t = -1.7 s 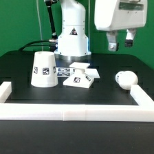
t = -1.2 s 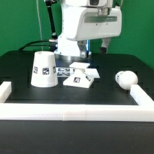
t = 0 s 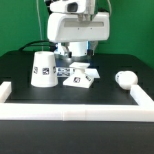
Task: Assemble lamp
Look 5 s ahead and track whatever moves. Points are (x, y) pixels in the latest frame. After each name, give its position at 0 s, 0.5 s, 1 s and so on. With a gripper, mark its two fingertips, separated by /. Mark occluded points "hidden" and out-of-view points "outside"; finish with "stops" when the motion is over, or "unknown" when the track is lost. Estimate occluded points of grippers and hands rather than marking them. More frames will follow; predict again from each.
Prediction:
white lamp base: (79, 76) (79, 76) (79, 76) (79, 76) (79, 76) (79, 76) (79, 76) (79, 76) (78, 76) (78, 76) (84, 80)
gripper: (70, 57)/(88, 55) (69, 57)/(88, 55) (68, 58)/(89, 57) (64, 57)/(87, 58) (68, 57)/(88, 59) (70, 59)/(91, 62) (69, 62)/(90, 63) (67, 66)/(88, 68) (70, 66)/(86, 67) (70, 66)/(86, 67) (74, 69)/(92, 70)

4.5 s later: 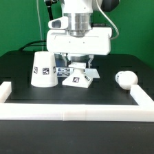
white lamp base: (78, 76) (84, 80) (96, 86) (102, 88) (107, 92) (116, 96) (123, 98) (126, 98) stops
gripper: (70, 66)/(86, 67) (74, 69)/(92, 70) (87, 76)/(106, 75) (93, 78)/(112, 78) (95, 81)/(116, 80) (108, 86)/(129, 85) (117, 89)/(139, 88) (114, 90)/(141, 87) (108, 74)/(135, 73) (112, 67)/(135, 65) (118, 67)/(140, 65)

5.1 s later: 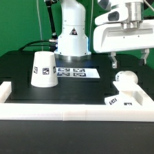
white lamp bulb: (127, 80) (127, 80) (127, 80) (127, 80) (127, 80) (125, 80) (124, 80) (124, 79) (123, 75) (123, 72) (122, 66)
gripper: (119, 67)/(140, 65) (119, 69)/(139, 67) (120, 70)/(141, 66) (118, 71)/(139, 68) (117, 72)/(138, 69) (113, 72)/(134, 72) (114, 75)/(136, 75) (113, 82)/(134, 81) (114, 82)/(131, 82) (113, 78)/(131, 77) (113, 67)/(131, 65)

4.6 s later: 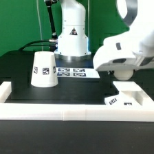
white lamp bulb: (123, 71) (122, 65) (121, 59) (120, 55) (120, 56) (121, 56) (125, 50) (126, 49) (129, 50) (130, 57) (131, 60)
gripper: (113, 74)/(131, 72) (113, 67)/(131, 66) (111, 64)/(131, 62) (108, 56)/(129, 54) (109, 56)/(129, 55) (108, 57)/(129, 56) (113, 48)/(134, 48) (115, 47)/(137, 47) (119, 47)/(140, 47) (119, 54)/(140, 54) (120, 56)/(142, 57)

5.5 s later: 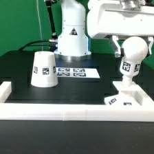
white lamp bulb: (133, 59) (132, 59) (132, 62) (131, 65) stops
gripper: (123, 56)/(144, 56) (122, 56)/(143, 57) (123, 57)/(144, 58) (120, 62)/(141, 63) (120, 62)/(141, 63) (118, 62)/(142, 62) (120, 50)/(145, 51) (119, 54)/(144, 54) (119, 57)/(143, 55) (119, 62)/(143, 59) (121, 62)/(141, 60)

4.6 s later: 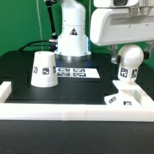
white lamp base: (125, 97) (126, 97) (126, 96) (126, 96) (126, 97) (126, 98) (126, 98) (126, 98) (125, 98) (124, 98) (122, 98)
white lamp bulb: (130, 65) (130, 65) (131, 65) (131, 65) (130, 66) (129, 67) (129, 67) (129, 67) (128, 67) (126, 67) (124, 66)
gripper: (119, 62)/(143, 59) (121, 62)/(141, 60) (119, 61)/(143, 60) (119, 59)/(144, 61) (121, 60)/(142, 63) (118, 59)/(145, 63) (116, 60)/(147, 61) (118, 61)/(144, 60) (122, 63)/(140, 59) (128, 64)/(134, 59) (133, 65)/(127, 60)

